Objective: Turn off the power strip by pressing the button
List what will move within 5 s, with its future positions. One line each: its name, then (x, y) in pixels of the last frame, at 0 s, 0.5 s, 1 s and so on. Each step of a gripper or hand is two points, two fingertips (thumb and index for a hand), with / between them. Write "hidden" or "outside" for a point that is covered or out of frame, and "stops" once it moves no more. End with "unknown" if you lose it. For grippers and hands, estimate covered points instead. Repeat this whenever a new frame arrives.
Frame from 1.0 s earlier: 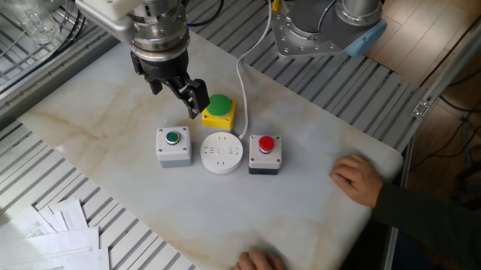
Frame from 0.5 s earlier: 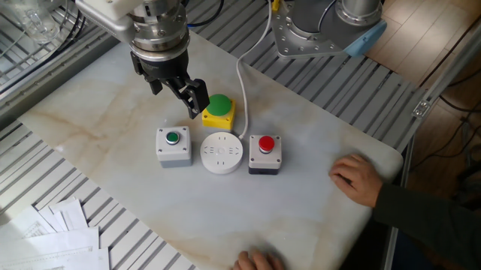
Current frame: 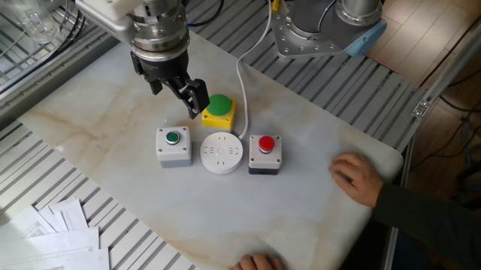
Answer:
gripper: (194, 113)/(161, 91) (176, 106)/(176, 106) (167, 108)/(166, 108) (178, 108)/(178, 107) (201, 113)/(200, 113) (211, 126)/(211, 126) (215, 134)/(215, 134) (216, 133)/(216, 133) (214, 122)/(213, 122) (220, 121)/(220, 121) (221, 123)/(221, 123)

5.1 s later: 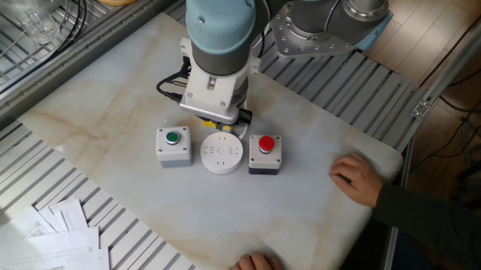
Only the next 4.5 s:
red push-button box: (265, 154) (265, 154) (265, 155) (261, 159) (258, 164) stops
hand on the right: (332, 176)/(330, 173) (314, 176)/(313, 159) (292, 175)/(292, 145) (274, 175)/(279, 146) (274, 175)/(277, 153) stops
gripper: (222, 125)/(221, 125) (221, 131)/(220, 131) (220, 141)/(220, 140) (220, 146)/(219, 146) (220, 148)/(220, 148) (222, 147)/(222, 147) (223, 148)/(223, 148) (222, 139)/(222, 139) (212, 137)/(211, 137) (191, 136)/(190, 136)

